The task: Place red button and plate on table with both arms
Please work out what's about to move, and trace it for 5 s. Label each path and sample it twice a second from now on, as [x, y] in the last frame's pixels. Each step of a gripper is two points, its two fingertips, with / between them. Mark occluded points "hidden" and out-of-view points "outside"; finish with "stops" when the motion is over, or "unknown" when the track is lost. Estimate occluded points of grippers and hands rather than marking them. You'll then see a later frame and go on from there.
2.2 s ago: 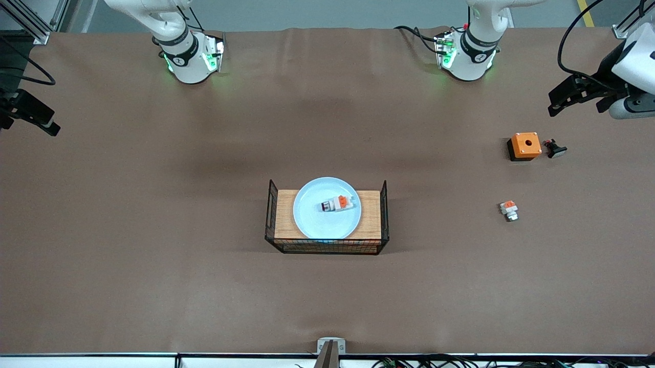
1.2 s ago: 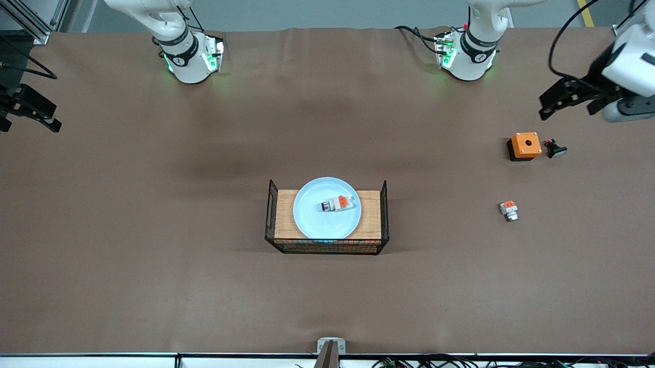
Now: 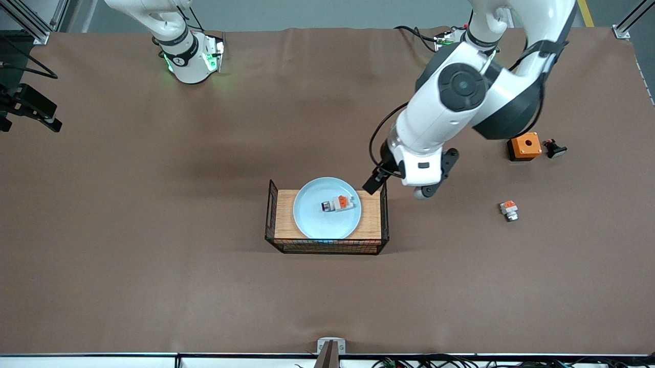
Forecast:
red button with white body: [337, 203] [337, 203] [337, 203] [337, 203] [338, 209] [337, 205] [337, 200] [368, 187] [447, 195] [497, 205] [506, 215]
robot's left gripper: [369, 187]/[389, 161] [345, 195]/[351, 166] [350, 203]/[343, 174] [346, 207]/[338, 179] [346, 212]/[338, 184] [339, 209]/[335, 195] [337, 210]/[335, 199] [372, 190]/[373, 178] [452, 206]/[456, 194] [508, 212]/[514, 202] [510, 222]/[516, 214]
robot's right gripper: [12, 128]/[58, 129] [24, 129]/[70, 130] [93, 115]/[136, 120] [164, 112]/[200, 128] [218, 122]/[246, 144] [246, 129]/[268, 154] [249, 130]/[272, 155] [285, 138]/[304, 162] [312, 148]/[324, 172] [314, 165]/[323, 189] [316, 172]/[323, 189]

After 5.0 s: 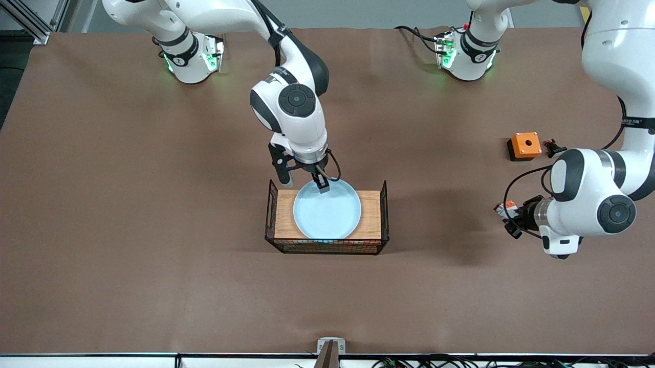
light blue plate: [327, 210] [330, 209] [333, 209] [327, 205] [277, 178] [226, 151] [187, 161] [156, 196] [150, 214] [158, 214] [159, 214]
red button with white body: [506, 215] [515, 221] [523, 228] [531, 234] [533, 237] stops
robot's left gripper: [507, 222]/[514, 214] [531, 222]/[538, 216] [533, 232]/[540, 227] [529, 239]/[536, 234] [532, 245]/[541, 240] [534, 250]/[558, 238] [563, 211]/[596, 197] [589, 161]/[633, 147] [577, 146]/[620, 135] [566, 127]/[610, 116] [567, 120]/[611, 110]
robot's right gripper: [315, 171]/[323, 190] [318, 177]/[321, 186] [322, 182]/[322, 184] [325, 178]/[325, 178] [318, 125]/[319, 125] [225, 96]/[226, 97] [127, 152]/[128, 152] [113, 194]/[114, 194] [120, 210]/[120, 210] [129, 215]/[130, 214] [130, 215]/[133, 215]

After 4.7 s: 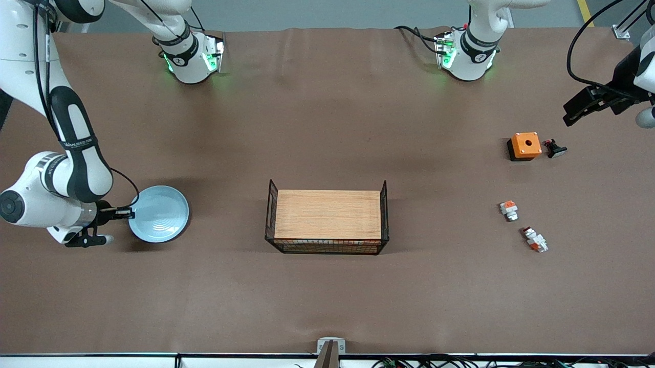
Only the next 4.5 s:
robot's left gripper: [567, 123]/[611, 112] [563, 120]/[608, 110] [556, 122]/[600, 113] [549, 124]/[592, 117] [545, 120]/[587, 114] [546, 120]/[588, 113] [546, 121]/[588, 114] [548, 122]/[590, 115] [558, 125]/[599, 116] [557, 126]/[599, 118]
robot's right gripper: [130, 215]/[131, 215] [128, 216]/[135, 215] [104, 211]/[129, 212] [85, 179]/[119, 183] [45, 144]/[86, 148] [34, 138]/[77, 140] [23, 122]/[66, 125] stops

